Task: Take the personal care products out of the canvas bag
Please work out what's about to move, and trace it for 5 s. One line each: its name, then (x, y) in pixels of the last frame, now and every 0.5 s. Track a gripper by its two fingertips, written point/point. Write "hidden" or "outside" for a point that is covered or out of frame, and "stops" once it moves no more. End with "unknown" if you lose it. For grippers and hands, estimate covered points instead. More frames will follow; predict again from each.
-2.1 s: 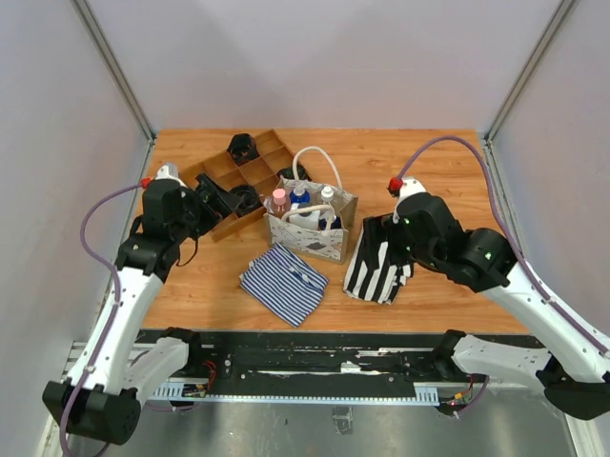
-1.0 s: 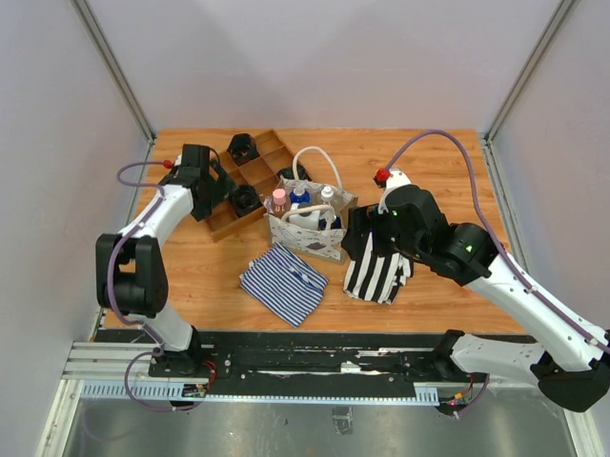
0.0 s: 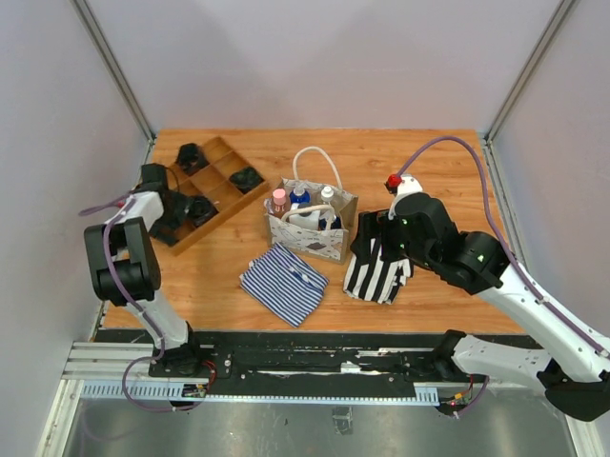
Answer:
wooden compartment tray: (199, 194) (188, 204) (188, 204) (185, 201) (173, 173) stops
black and white striped cloth: (378, 262) (378, 262) (378, 262) (378, 262) (378, 262) (378, 262) (378, 262) (398, 252) (451, 230) (471, 227) (471, 227)
robot's left gripper: (177, 240)/(189, 213) (161, 211)/(170, 183) (229, 198)/(250, 181) (242, 222)/(264, 209) (208, 166)/(225, 149) (214, 167)/(233, 150) (236, 218)/(258, 207) (233, 262)/(255, 252) (232, 275)/(252, 267) (272, 294)/(272, 294) (293, 297)/(293, 297)
robot's right gripper: (352, 246)/(388, 238) (348, 248)/(384, 240) (350, 251)/(385, 244) (354, 254)/(389, 247) (369, 260)/(405, 254) (369, 260)/(406, 254) (380, 265)/(381, 265) (378, 263)/(379, 263) (463, 221)/(464, 222) (431, 216)/(431, 216) (429, 232)/(430, 232)

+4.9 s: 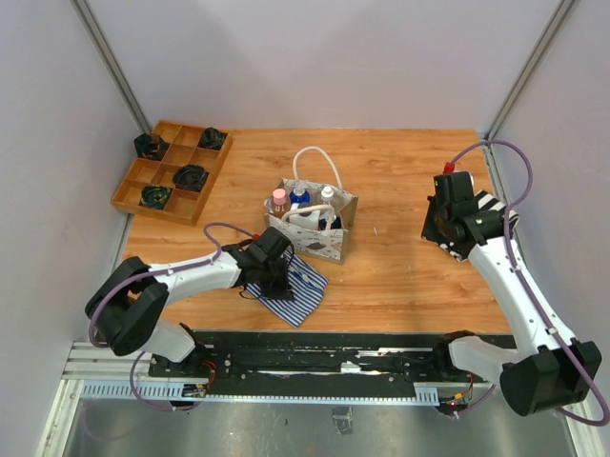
blue striped cloth: (284, 284) (262, 281) (235, 282) (235, 282) (229, 281) (198, 279) (192, 279) (192, 279) (169, 285) (135, 294) (129, 300)
robot's left gripper: (294, 299)/(294, 299) (252, 281)/(252, 281) (192, 242)/(192, 242) (268, 276)/(268, 276) (271, 288)/(271, 288) (203, 272)/(203, 272) (188, 272)/(188, 272) (226, 288)/(226, 288) (201, 280)/(201, 280) (153, 291)/(153, 291) (178, 247)/(178, 247)
robot's right gripper: (429, 232)/(429, 232) (435, 236)/(436, 236) (439, 239)/(440, 239) (433, 238)/(434, 238) (427, 235)/(427, 235) (432, 228)/(433, 229) (432, 233)/(432, 233) (426, 235)/(426, 235) (418, 242)/(418, 242) (414, 246)/(415, 246) (416, 249)/(416, 249)

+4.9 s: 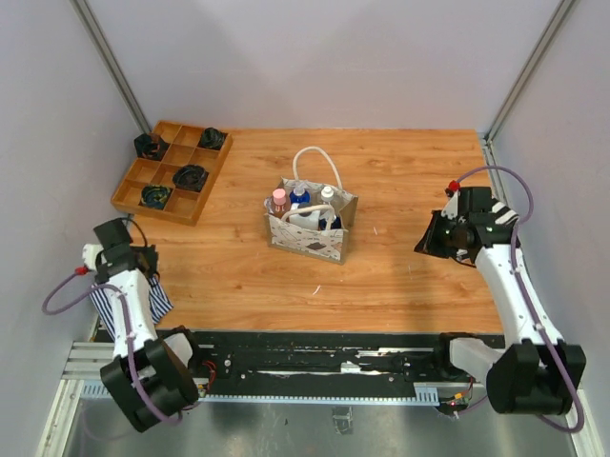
black and white striped cloth: (471, 227) (471, 227) (486, 227) stops
clear bottle with white cap: (327, 208) (327, 208) (327, 208) (327, 208) (327, 208) (327, 208) (327, 208) (327, 208) (330, 200) (372, 194) (402, 216)
robot's left gripper: (156, 260)/(156, 260) (237, 253)/(237, 253) (238, 258)/(238, 258) (237, 261)/(241, 258) (232, 264)/(244, 258) (233, 266)/(245, 260) (234, 267)/(245, 260) (234, 267)/(246, 260) (234, 265)/(246, 259) (232, 231)/(245, 224) (276, 192)/(296, 187)
robot's right gripper: (416, 249)/(416, 249) (423, 238)/(423, 238) (471, 246)/(471, 246) (354, 160)/(376, 158) (310, 197)/(328, 191) (326, 207)/(339, 202) (317, 197)/(341, 188) (322, 193)/(332, 190) (326, 189)/(333, 186) (376, 129)/(386, 126) (397, 196)/(406, 194)

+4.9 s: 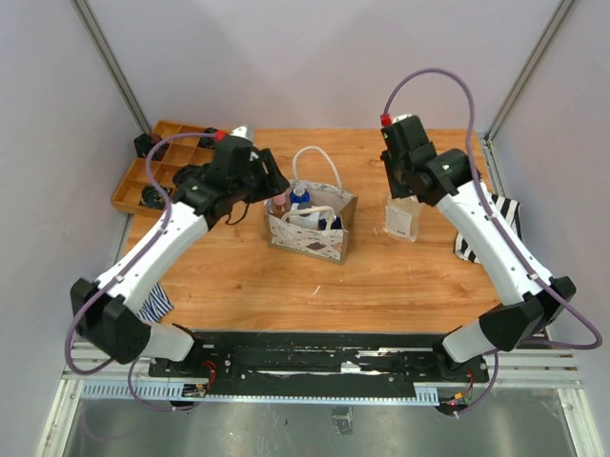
clear bottle with white cap: (402, 213) (398, 233) (394, 236) stops
clear bottle with pink cap: (281, 212) (281, 212) (281, 212) (272, 183) (240, 181) (242, 223) (243, 239) (244, 244) stops
orange bottle with blue top: (300, 207) (300, 207) (300, 207) (300, 207) (300, 207) (300, 207) (301, 206) (303, 205) (306, 201) (342, 163) (393, 175)
robot's left gripper: (269, 190)/(288, 184) (269, 196)/(290, 193) (274, 196)/(284, 195) (258, 161)/(270, 158) (216, 156)/(229, 151) (226, 210)/(238, 207) (228, 224)/(239, 221) (231, 227)/(242, 224) (222, 228)/(245, 221) (229, 200)/(254, 193) (294, 164)/(314, 165)
robot's right gripper: (398, 187)/(407, 185) (398, 209)/(406, 208) (391, 216)/(407, 214) (370, 206)/(403, 199) (311, 193)/(332, 184) (290, 192)/(310, 184) (285, 199)/(300, 193) (293, 193)/(298, 191) (303, 187)/(310, 184) (339, 139)/(347, 136) (390, 158)/(399, 157)

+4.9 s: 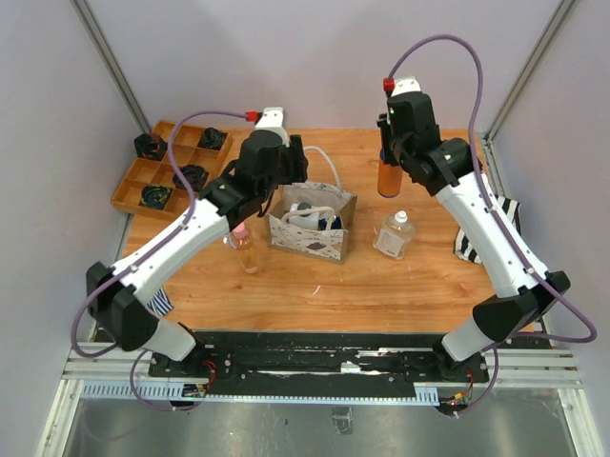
orange bottle with blue top: (390, 171) (413, 195) (409, 202) (407, 206) (407, 206) (407, 206) (407, 206) hidden (407, 206) stops
robot's left gripper: (287, 161)/(307, 161) (308, 190)/(329, 194) (297, 201)/(319, 206) (292, 208)/(315, 212) (294, 209)/(318, 213) (303, 211)/(327, 216) (297, 214)/(325, 219) (294, 220)/(320, 225) (284, 175)/(314, 178) (232, 137)/(269, 135) (225, 174)/(259, 174)
robot's right gripper: (389, 147)/(398, 146) (413, 176)/(420, 176) (407, 191)/(414, 190) (405, 191)/(415, 190) (396, 193)/(421, 193) (400, 186)/(427, 186) (405, 187)/(432, 187) (385, 197)/(413, 194) (349, 215)/(372, 205) (324, 201)/(343, 192) (313, 207)/(331, 198)

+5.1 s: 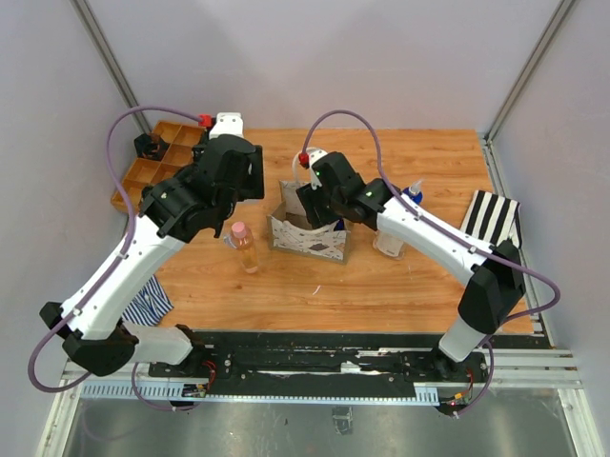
clear bottle with pink cap: (245, 248) (245, 248) (244, 251) (241, 257) (245, 282) (248, 298) stops
white rectangular bottle: hidden hidden (251, 211) (248, 221) (244, 227) stops
orange bottle with dark blue top: (333, 231) hidden hidden hidden (327, 222) (335, 214) (355, 195) (376, 176) (383, 181) (381, 206) (380, 211)
robot's left gripper: (221, 176)/(255, 176) (220, 186)/(253, 186) (224, 203)/(256, 202) (221, 212)/(252, 212) (218, 225)/(248, 224) (219, 223)/(247, 220) (224, 222)/(256, 217) (221, 216)/(254, 207) (219, 204)/(252, 194) (240, 230)/(270, 222) (251, 281)/(278, 276)
robot's right gripper: (310, 218)/(328, 208) (319, 229)/(341, 216) (322, 229)/(343, 218) (324, 225)/(339, 217) (323, 215)/(336, 207) (323, 204)/(336, 197) (347, 157)/(362, 152) (375, 145)/(391, 142) (381, 150)/(396, 148) (375, 182)/(388, 179) (372, 191)/(395, 188)

